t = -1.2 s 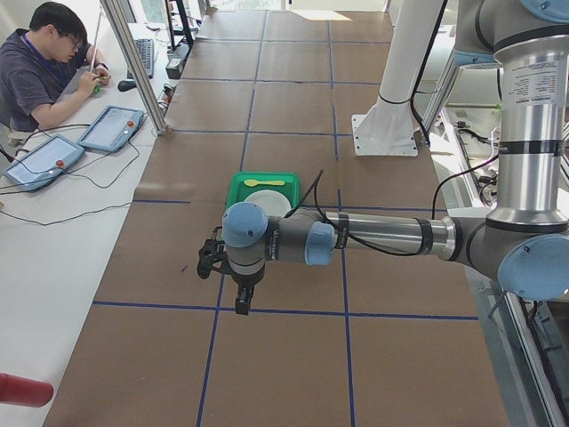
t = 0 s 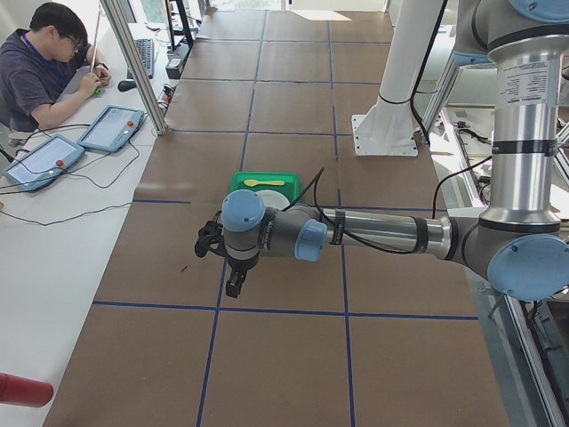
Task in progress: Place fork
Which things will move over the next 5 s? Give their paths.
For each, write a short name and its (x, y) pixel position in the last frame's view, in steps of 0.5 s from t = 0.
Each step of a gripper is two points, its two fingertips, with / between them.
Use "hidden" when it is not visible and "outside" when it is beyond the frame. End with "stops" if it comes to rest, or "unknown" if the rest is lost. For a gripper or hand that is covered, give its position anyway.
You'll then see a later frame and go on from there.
black robot gripper: (231, 297)/(234, 293) (233, 240)/(235, 236) (243, 231)/(245, 227) (254, 228)/(256, 224) (261, 228)/(263, 223) (263, 227)/(265, 222) (265, 225)/(266, 221) (266, 224)/(267, 220) (267, 223)/(267, 220) (266, 225)/(266, 223) (265, 228)/(265, 225)

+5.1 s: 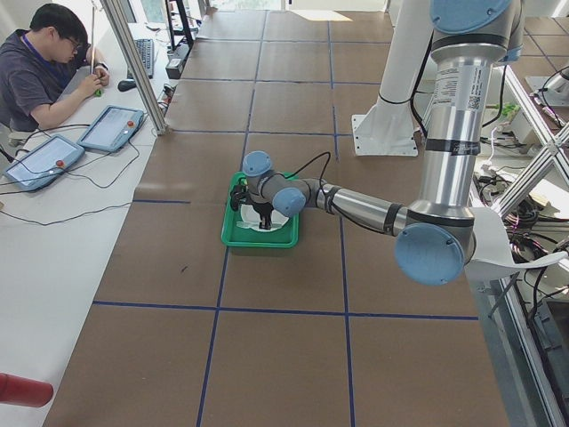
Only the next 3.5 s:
pale green plastic fork: (259, 226) (259, 230) (259, 234) (259, 238) (259, 238) hidden hidden hidden
black robot gripper: (265, 229)/(265, 226) (264, 233)/(264, 230) (264, 238)/(264, 234) (257, 244)/(257, 240) (236, 260)/(237, 255) (246, 297)/(246, 292) (250, 308)/(251, 302) (253, 309)/(254, 304)

